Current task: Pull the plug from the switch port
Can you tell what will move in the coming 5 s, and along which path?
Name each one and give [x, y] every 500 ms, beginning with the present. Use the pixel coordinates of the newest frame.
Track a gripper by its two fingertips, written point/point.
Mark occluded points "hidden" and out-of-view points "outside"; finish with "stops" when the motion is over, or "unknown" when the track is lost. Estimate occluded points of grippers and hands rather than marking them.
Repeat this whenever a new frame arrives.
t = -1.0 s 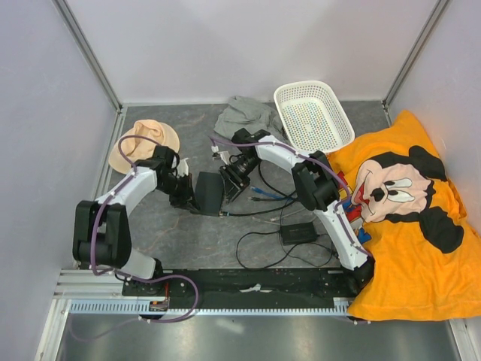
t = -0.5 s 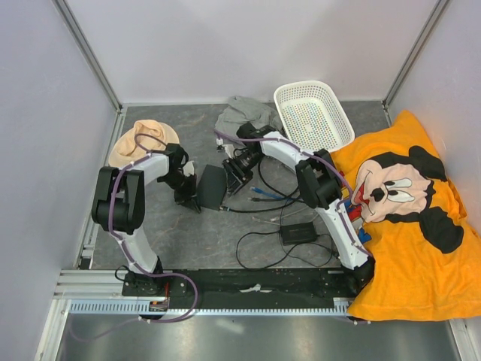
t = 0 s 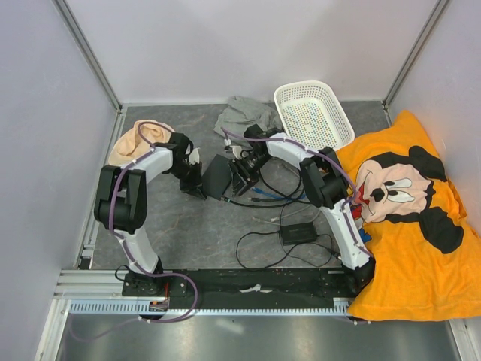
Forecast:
robot's left gripper: [206, 197]/[206, 197] [195, 175]/[195, 175] [194, 187]/[194, 187] [198, 183]/[198, 183] [200, 197]/[200, 197] [206, 181]/[206, 181] stops
robot's right gripper: [233, 196]/[238, 194] [227, 180]/[234, 182] [218, 171]/[224, 173] [226, 184]/[231, 186] [224, 191]/[228, 193] stops

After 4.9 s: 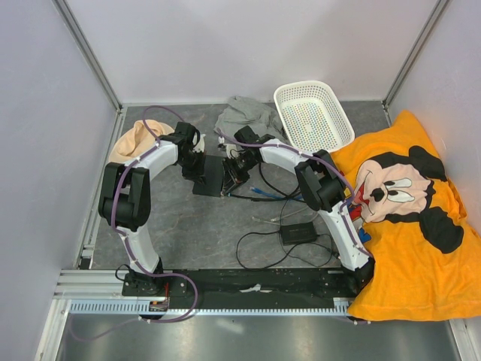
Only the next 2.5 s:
black cable with plug: [275, 182] [275, 182] [277, 183] [283, 184] [292, 183] [292, 183]
robot's left gripper: [205, 184]/[205, 184] [206, 184]/[206, 184] [206, 183]/[206, 183] [211, 184]/[211, 184] [211, 184]/[211, 184] [207, 171]/[218, 172]
robot's right gripper: [224, 193]/[225, 193] [225, 193]/[226, 192] [228, 194]/[229, 193] [238, 197]/[238, 197] [266, 194]/[266, 194] [258, 163]/[270, 149]

